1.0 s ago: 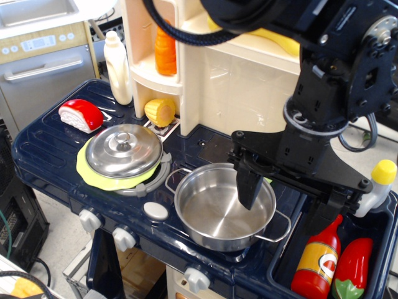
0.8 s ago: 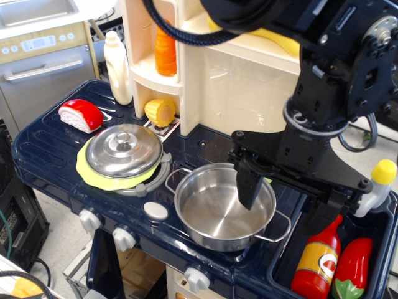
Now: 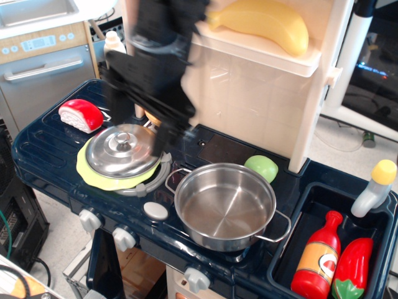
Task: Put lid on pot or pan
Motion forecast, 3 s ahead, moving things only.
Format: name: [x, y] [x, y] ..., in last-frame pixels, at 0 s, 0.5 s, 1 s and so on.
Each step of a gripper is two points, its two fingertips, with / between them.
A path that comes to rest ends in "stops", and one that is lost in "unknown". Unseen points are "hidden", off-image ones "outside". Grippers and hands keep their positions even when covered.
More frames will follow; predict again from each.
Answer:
silver metal lid: [124, 150] [124, 150] [124, 150] [125, 149] [132, 141] [183, 166] [229, 190]
black robot gripper: [117, 125]/[157, 156] [108, 129]/[136, 154] [111, 135]/[129, 154] [119, 139]/[127, 148] [125, 128]/[136, 138] [174, 151]/[192, 162] [219, 176]/[239, 188]

